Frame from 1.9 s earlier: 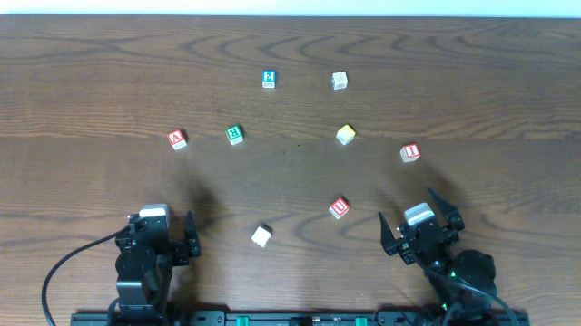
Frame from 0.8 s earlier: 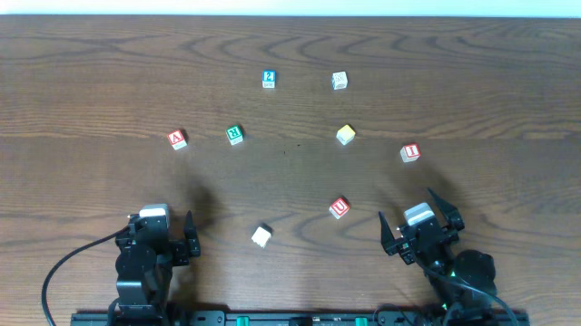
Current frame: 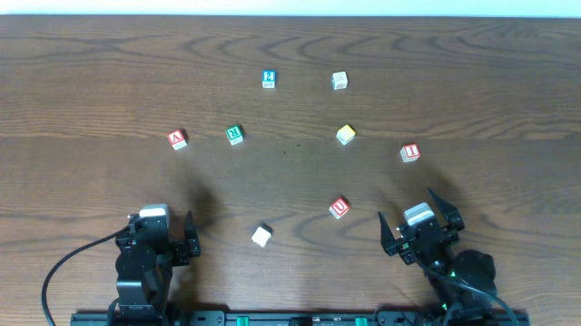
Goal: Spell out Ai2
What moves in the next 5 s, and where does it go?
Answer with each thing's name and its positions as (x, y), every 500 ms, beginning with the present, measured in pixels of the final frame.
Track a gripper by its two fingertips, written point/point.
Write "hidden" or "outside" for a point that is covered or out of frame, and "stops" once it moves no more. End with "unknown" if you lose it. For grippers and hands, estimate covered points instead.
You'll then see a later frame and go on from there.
right gripper: (379, 212)/(428, 188) (377, 209)/(426, 185) (389, 193)/(443, 178) (411, 162)/(469, 160) (406, 125)/(465, 125) (399, 130)/(455, 131) (394, 142)/(445, 143) (392, 152)/(437, 150) (397, 156)/(429, 150) (403, 154)/(423, 150) (399, 145)/(414, 142)

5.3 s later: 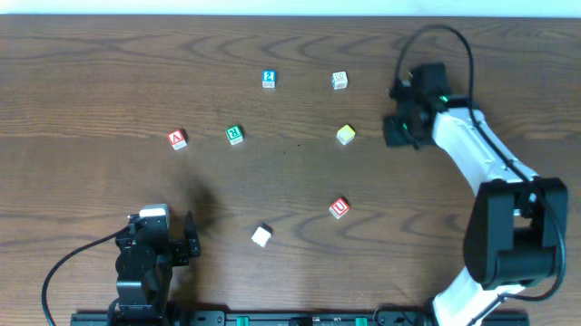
right gripper: (392, 137)/(408, 133) (304, 125)/(320, 124) (299, 134)/(314, 133) (293, 142)/(308, 142) (292, 143)/(307, 143) (292, 142)/(307, 142) (291, 142)/(308, 142) (280, 128)/(305, 126) (252, 93)/(295, 87) (247, 81)/(292, 74) (252, 82)/(290, 79)

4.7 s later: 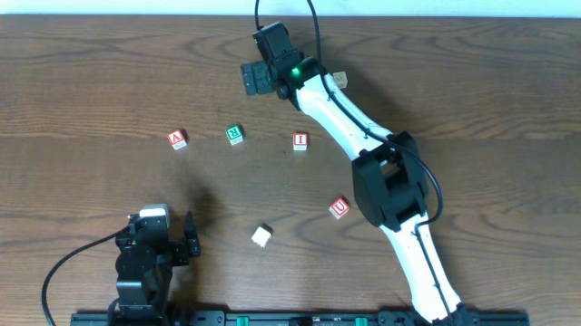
right gripper: (251, 82)/(292, 77) (253, 82)/(288, 80) (258, 82)/(281, 80) (261, 82)/(276, 80) (262, 82)/(277, 80) (272, 80)/(287, 77) (283, 85)/(299, 82) (300, 119)/(315, 117) (310, 140)/(324, 139) stops

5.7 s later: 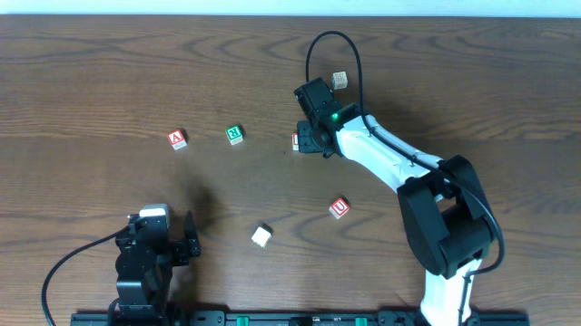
right gripper: (308, 140)/(322, 139) (313, 136)/(329, 136) (318, 132)/(336, 132) (322, 133)/(338, 133) (322, 137)/(331, 137) (322, 139)/(327, 139) (320, 139)/(326, 139) (323, 134)/(331, 134) (340, 129)/(362, 130) (368, 188)/(416, 189) (369, 200)/(423, 201)

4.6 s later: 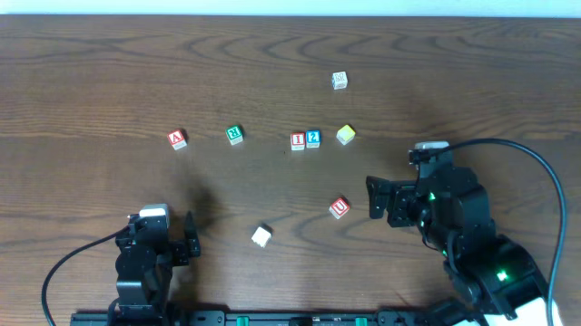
left gripper: (130, 215)/(189, 211) (142, 219)/(197, 207) (154, 221)/(203, 198) (145, 193)/(193, 170) (146, 150)/(196, 133) (152, 139)/(201, 120) (156, 146)/(201, 122) (160, 151)/(200, 125) (168, 147)/(194, 129) (170, 145)/(189, 132) (169, 143)/(184, 133)

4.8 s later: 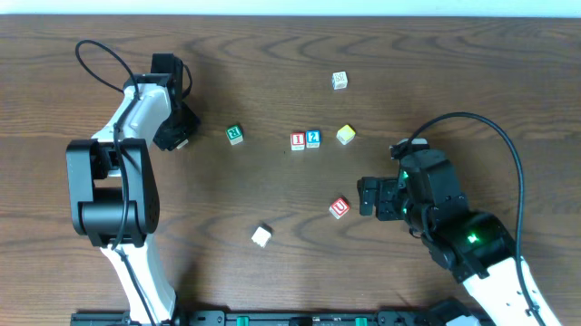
left gripper: (172, 144)/(186, 134) (166, 141)/(182, 132) (234, 98)/(251, 94) (276, 126)/(291, 125) (272, 142)/(287, 141) (274, 142)/(289, 142) stops

